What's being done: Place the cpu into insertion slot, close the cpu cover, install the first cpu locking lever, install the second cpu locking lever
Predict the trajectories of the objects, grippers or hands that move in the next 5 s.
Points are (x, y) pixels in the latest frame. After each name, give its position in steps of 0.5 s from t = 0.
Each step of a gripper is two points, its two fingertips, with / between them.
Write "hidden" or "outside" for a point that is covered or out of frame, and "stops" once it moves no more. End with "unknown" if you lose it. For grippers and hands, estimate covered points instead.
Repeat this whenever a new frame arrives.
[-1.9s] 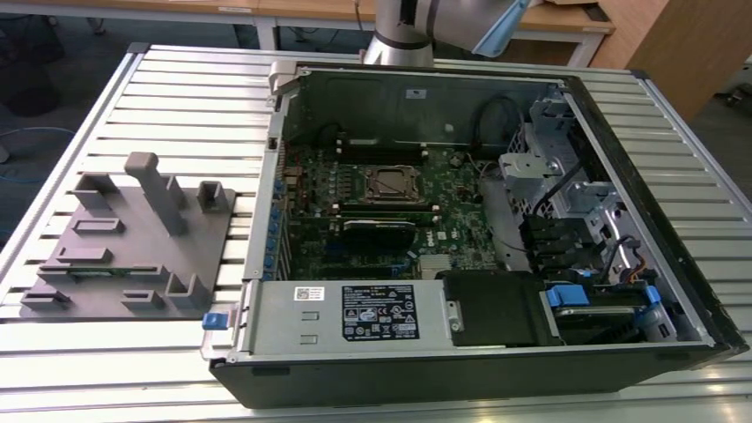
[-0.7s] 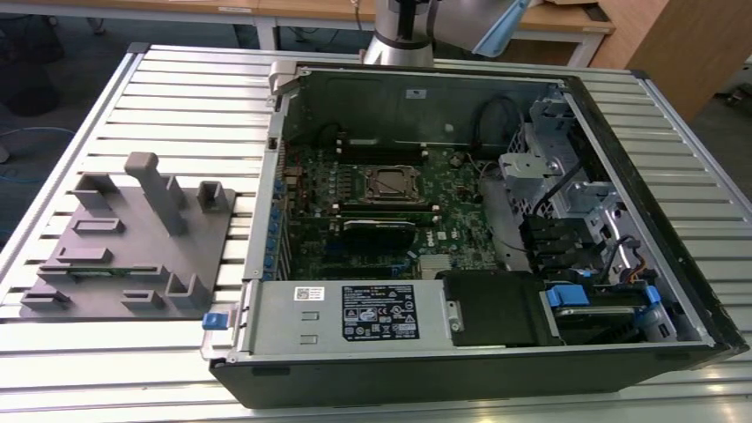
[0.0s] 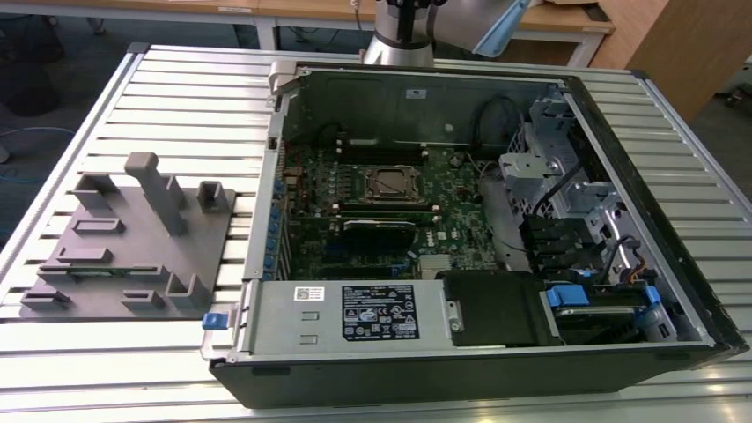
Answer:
gripper: (402, 57)/(402, 57) (402, 60)/(401, 59) (401, 63)/(401, 63) (401, 66)/(400, 66) (400, 69)/(400, 69) (400, 71)/(399, 71) (400, 74)/(399, 74) (399, 76)/(399, 76) (399, 79)/(399, 79) stops

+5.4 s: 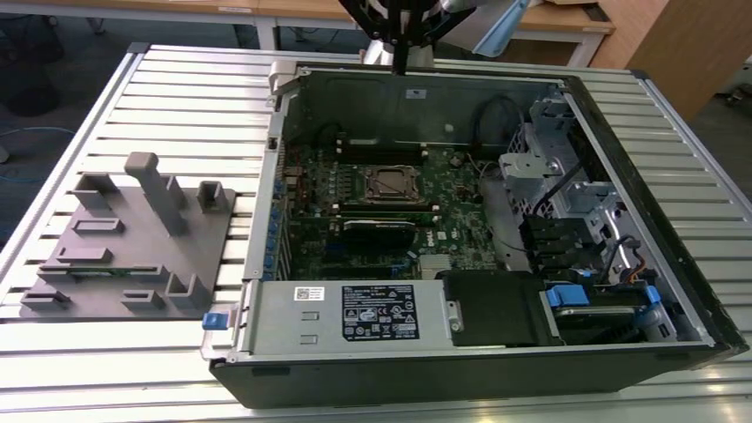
gripper: (398, 85)/(398, 85) (398, 87)/(397, 87) (396, 96)/(396, 96) (396, 98)/(396, 98) (396, 100)/(395, 100) (396, 102)/(395, 102) (395, 105)/(395, 105) (395, 107)/(394, 107) stops

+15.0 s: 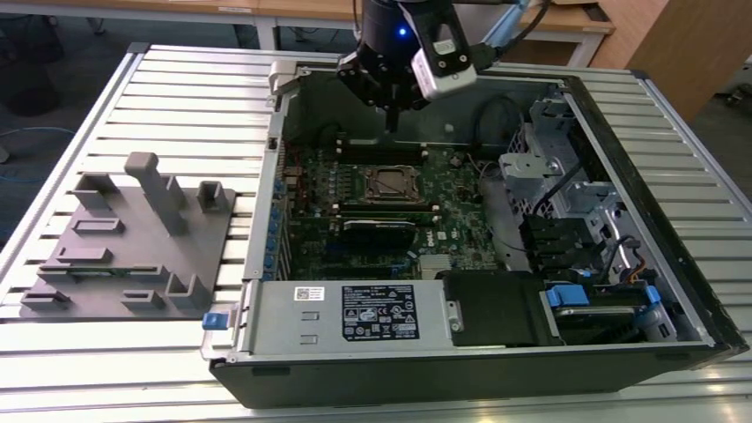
gripper: (392, 138)/(391, 138) (392, 140)/(391, 140) (391, 143)/(391, 143) (391, 144)/(391, 144) (391, 146)/(391, 146) (391, 149)/(390, 149) (391, 151)/(390, 151) (390, 153)/(390, 153) (390, 155)/(390, 155) stops

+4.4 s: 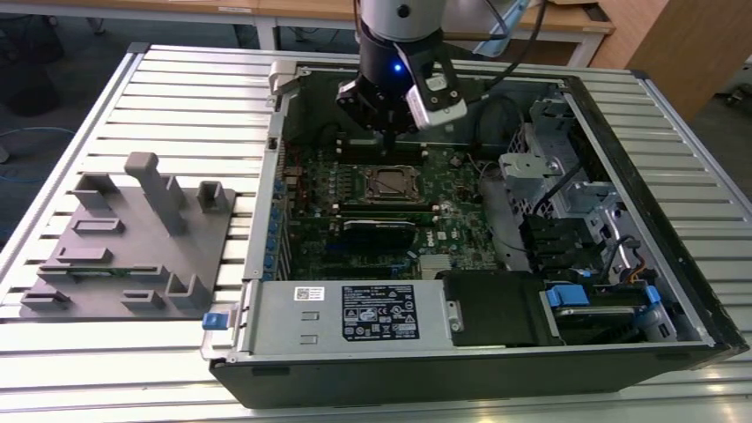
gripper: (390, 157)/(389, 157) (390, 159)/(389, 159) (389, 161)/(389, 161) (389, 164)/(389, 164) (389, 168)/(389, 168) (389, 170)/(388, 170) (389, 171)/(388, 171) (388, 174)/(388, 174) stops

